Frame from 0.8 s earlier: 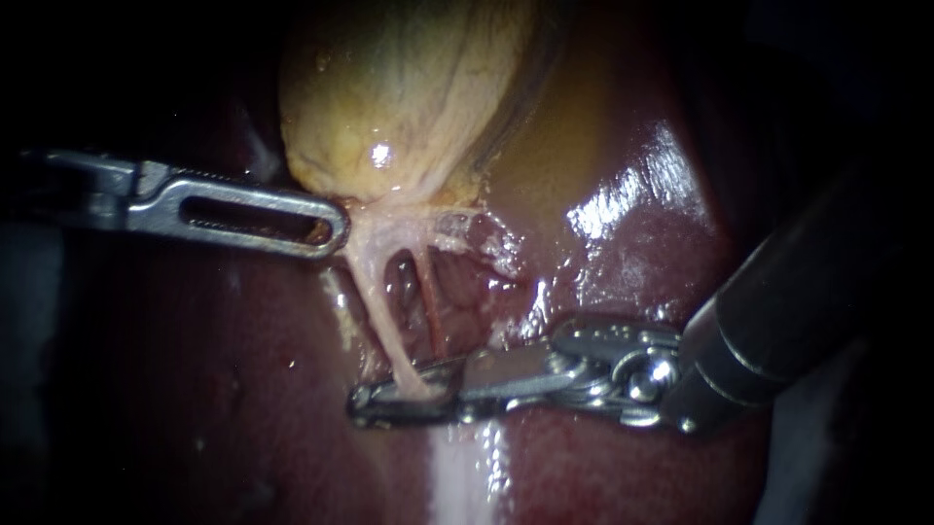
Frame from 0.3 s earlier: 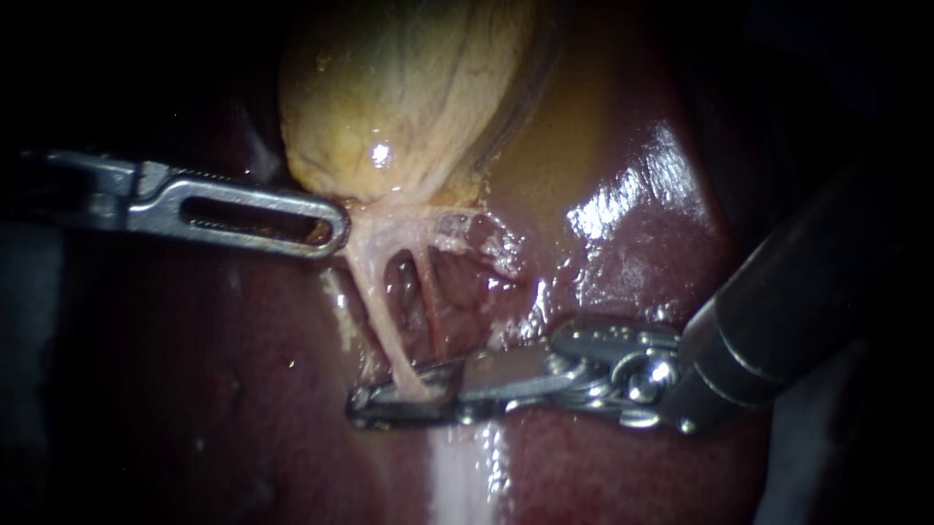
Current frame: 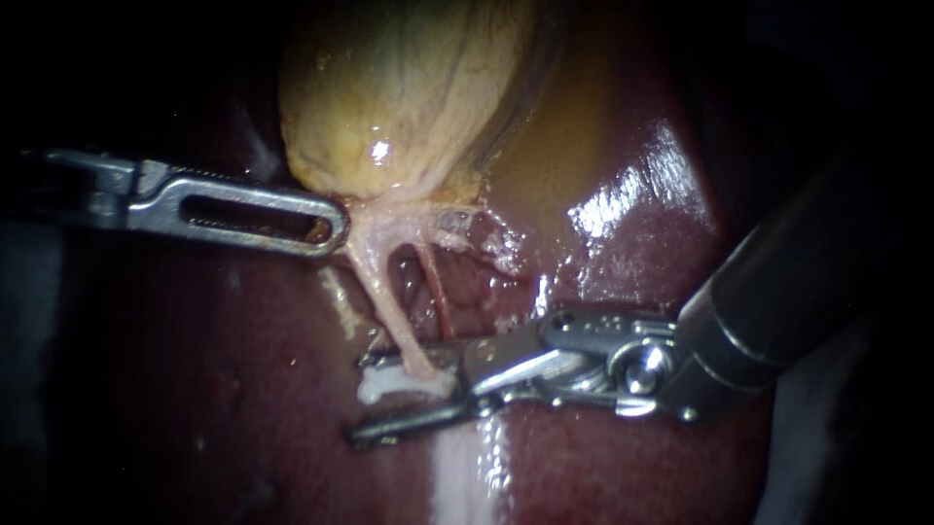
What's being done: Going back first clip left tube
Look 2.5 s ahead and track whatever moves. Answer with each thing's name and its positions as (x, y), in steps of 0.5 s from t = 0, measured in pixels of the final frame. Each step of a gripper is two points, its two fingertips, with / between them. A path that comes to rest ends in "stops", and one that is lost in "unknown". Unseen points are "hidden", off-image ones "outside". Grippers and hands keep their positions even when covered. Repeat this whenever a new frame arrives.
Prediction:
pale pink tube (cystic duct): (393, 316) (394, 316) (394, 316) (396, 317) (403, 319) (428, 322)
thin red tube (cystic artery): (441, 303) (445, 302) (442, 305) (441, 306) (443, 309) (458, 316)
left gripper: (347, 227)/(341, 235) (347, 227)/(341, 235) (347, 227)/(341, 235) (351, 230)/(345, 237) (364, 234)/(358, 241) (406, 242)/(400, 249)
right gripper: (360, 360)/(349, 436) (379, 338)/(371, 417) (429, 321)/(426, 400) (492, 284)/(491, 370) (545, 255)/(544, 347) (552, 254)/(550, 349)

